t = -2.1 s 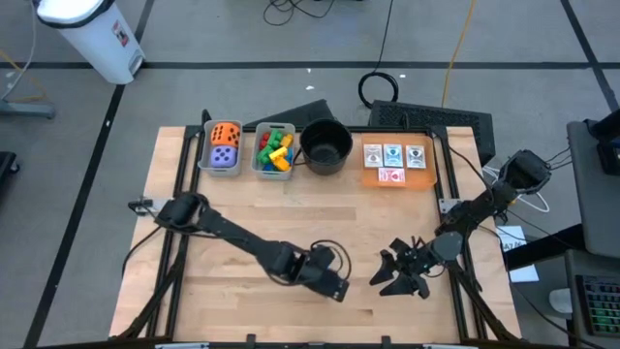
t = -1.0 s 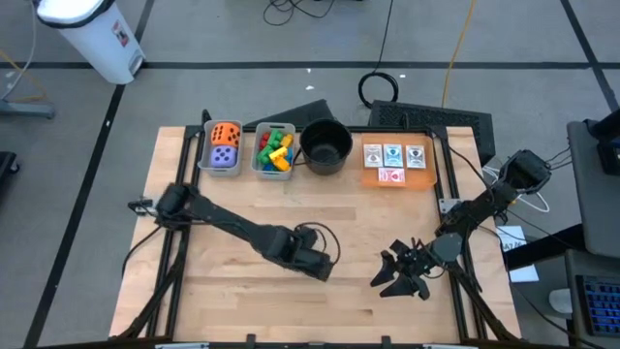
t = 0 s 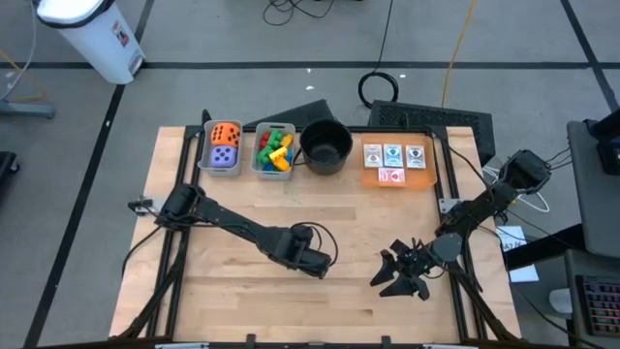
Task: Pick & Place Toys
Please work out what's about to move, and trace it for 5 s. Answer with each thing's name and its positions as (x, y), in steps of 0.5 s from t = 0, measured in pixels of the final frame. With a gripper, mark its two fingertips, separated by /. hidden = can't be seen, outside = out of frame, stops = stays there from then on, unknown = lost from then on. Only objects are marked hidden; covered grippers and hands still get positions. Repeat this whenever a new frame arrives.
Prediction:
blue toy block: hidden (306, 267) hidden hidden (306, 267) (307, 267) (307, 266) hidden hidden (263, 131) hidden
robot's left gripper: (298, 254)/(309, 258) (301, 254)/(318, 260) (295, 264)/(314, 271) (298, 262)/(319, 266) (301, 260)/(317, 263) (305, 260)/(314, 262) (308, 252)/(316, 255) (307, 198)/(316, 201) (273, 145)/(282, 148) (260, 125)/(268, 129) (276, 136)/(283, 140)
robot's right gripper: (379, 296)/(371, 287) (379, 296)/(371, 287) (379, 296)/(371, 287) (379, 296)/(371, 287) (379, 296)/(371, 287) (379, 296)/(371, 287) (379, 296)/(371, 287) (374, 288)/(366, 279) (353, 250)/(349, 243) (345, 222)/(343, 216) (344, 220)/(343, 215)

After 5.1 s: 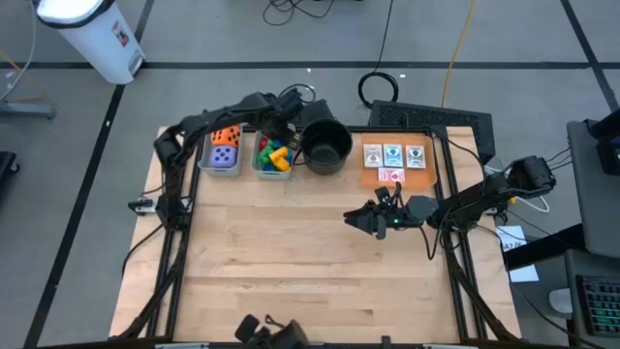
robot's left gripper: (278, 136)/(285, 140) (282, 136)/(289, 140) (279, 133)/(290, 138) (288, 121)/(296, 126) (260, 113)/(263, 120) (236, 129)/(238, 135) (241, 146)/(241, 152) (244, 151)/(243, 156) (248, 158)/(248, 163) (248, 158)/(248, 163) (241, 162)/(240, 168)
robot's right gripper: (344, 220)/(343, 215) (345, 224)/(343, 219) (344, 224)/(343, 220) (344, 216)/(342, 212) (364, 182)/(361, 178) (393, 160)/(393, 159) (408, 155)/(408, 155) (411, 157)/(411, 157) (397, 165)/(397, 165) stops

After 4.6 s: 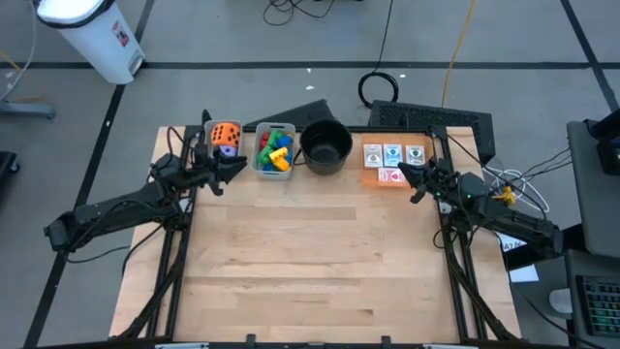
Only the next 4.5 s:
robot's left gripper: (248, 158)/(248, 163) (237, 163)/(235, 169) (227, 167)/(224, 174) (244, 183)/(243, 189) stops

